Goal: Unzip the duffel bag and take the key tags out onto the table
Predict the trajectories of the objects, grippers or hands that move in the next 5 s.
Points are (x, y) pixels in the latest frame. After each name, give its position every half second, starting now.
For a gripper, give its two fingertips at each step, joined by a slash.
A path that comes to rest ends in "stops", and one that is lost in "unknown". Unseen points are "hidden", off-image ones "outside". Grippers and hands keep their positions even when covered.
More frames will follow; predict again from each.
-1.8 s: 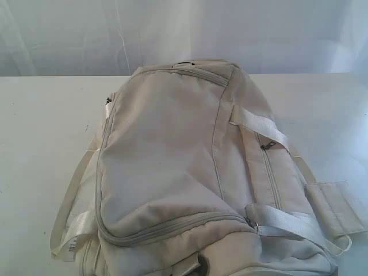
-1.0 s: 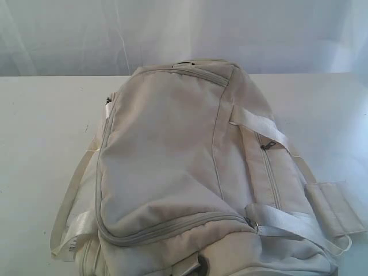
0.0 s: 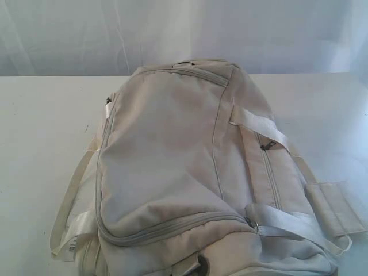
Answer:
beige duffel bag: (194, 175) (194, 175) (194, 175) (194, 175) (194, 175) (195, 175) (197, 175) (201, 175) (206, 175) (209, 175) (192, 174)
robot's left gripper: outside outside outside (68, 178)/(68, 179) (130, 266)/(130, 270) outside outside outside (202, 275)/outside outside (139, 273)/outside
robot's right gripper: outside outside outside (336, 207)/(337, 207) (324, 207)/(324, 207) (329, 201)/(329, 201) stops

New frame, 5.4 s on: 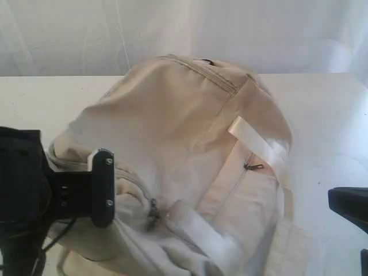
beige duffel bag: (175, 172) (166, 173) (157, 174) (151, 174) (136, 177) (129, 179) (138, 182) (159, 186) (180, 186) (174, 185) (174, 185)
robot's left gripper: (46, 200)/(47, 209) outside outside/(17, 202) (33, 201)/(77, 224) outside outside outside (10, 157)/(18, 164) (22, 149)/(29, 157) (14, 144)/(21, 152) (14, 145)/(21, 153)
robot's right gripper: (329, 200)/(329, 200) (329, 200)/(329, 200) (329, 200)/(329, 200) (329, 200)/(329, 200) (328, 199)/(328, 199) (249, 86)/(271, 87) (224, 114)/(227, 112) (296, 135)/(298, 135) (321, 144)/(326, 142) (305, 137)/(332, 123) (165, 141)/(177, 110)

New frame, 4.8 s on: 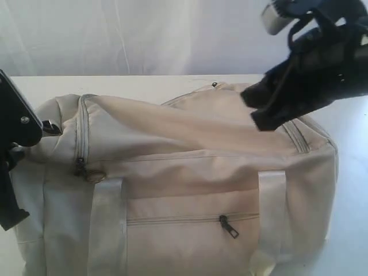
beige duffel bag: (174, 185) (174, 185) (170, 185) (170, 185) (170, 185) (171, 185) (171, 185) (171, 185) (171, 185) (170, 185) (166, 185)
robot's left gripper: (13, 144)/(21, 152) (14, 146)/(22, 153) (4, 141)/(13, 148) (3, 141)/(12, 148) (3, 141)/(11, 148) (5, 143)/(14, 150) (11, 143)/(20, 150) (10, 145)/(19, 152) (9, 145)/(17, 152) (5, 142)/(13, 149) outside/(2, 144)
robot's right gripper: (248, 100)/(271, 82) (93, 201)/(101, 166) (88, 187)/(96, 156) (89, 174)/(89, 172) (82, 159)/(83, 157) (80, 158)/(80, 156) (101, 171)/(102, 169) (105, 202)/(107, 197) (104, 216)/(111, 200) (76, 215)/(90, 188) (75, 199)/(92, 175)

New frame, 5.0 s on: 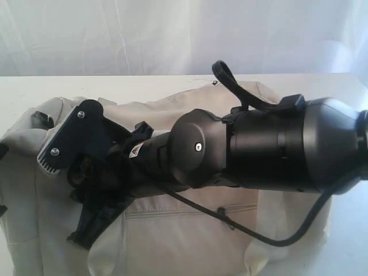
robot's left gripper: outside/(2, 144) outside/(1, 144) outside outside/(2, 162) (1, 179)/(9, 187) (2, 179)/(9, 187) outside outside/(31, 149) (40, 97)/(86, 122) (65, 133)/(72, 137) (42, 138)/(49, 143)
robot's right gripper: (75, 199)/(92, 175) (83, 193)/(84, 192) (73, 184)/(74, 182) (87, 145)/(88, 144) (65, 120)/(66, 119) (68, 100)/(69, 99) (90, 99)/(91, 99) (94, 87)/(95, 87) (92, 93)/(92, 92) (91, 95)/(92, 94) (93, 87)/(93, 87)

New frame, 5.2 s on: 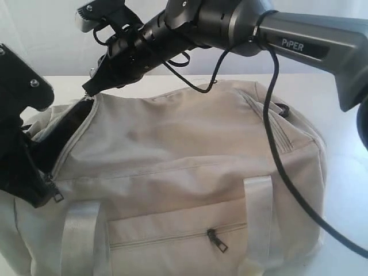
robot's left gripper: (31, 140)/(38, 145) (28, 155)/(35, 160) (24, 157)/(31, 162) (23, 158)/(30, 163) (22, 158)/(30, 163) (22, 159)/(29, 164) (18, 104)/(57, 135) (128, 69)/(147, 88) (174, 70)/(191, 83) (179, 80)/(180, 81) (166, 72)/(188, 93)
robot's right gripper: (96, 81)/(97, 81) (133, 80)/(134, 80) (170, 80)/(170, 80) (196, 81)/(197, 81) (226, 71)/(226, 70) (246, 71)/(246, 71) (236, 66)/(237, 66) (233, 64)/(234, 64) stops

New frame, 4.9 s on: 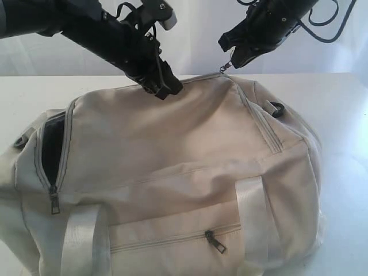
beige duffel bag: (167, 181) (167, 181) (167, 181) (167, 181) (167, 180) (167, 179) (168, 180) (166, 174) stops
robot's left gripper: (169, 75)/(184, 89) (178, 84)/(190, 95) (170, 84)/(172, 86) (158, 86)/(160, 88) (146, 76)/(149, 78) (145, 78)/(147, 81) (142, 84)/(145, 86) (137, 62)/(140, 64) (136, 63)/(139, 65) (136, 63)/(139, 65) (134, 60)/(137, 62)
robot's right gripper: (232, 66)/(233, 65) (232, 66)/(233, 66) (232, 66)/(232, 66) (238, 69)/(239, 68) (244, 68)/(244, 68) (245, 71)/(246, 71) (253, 94)/(253, 94) (243, 91)/(243, 91) (251, 80)/(251, 80) (260, 103)/(261, 102) (277, 106)/(278, 105)

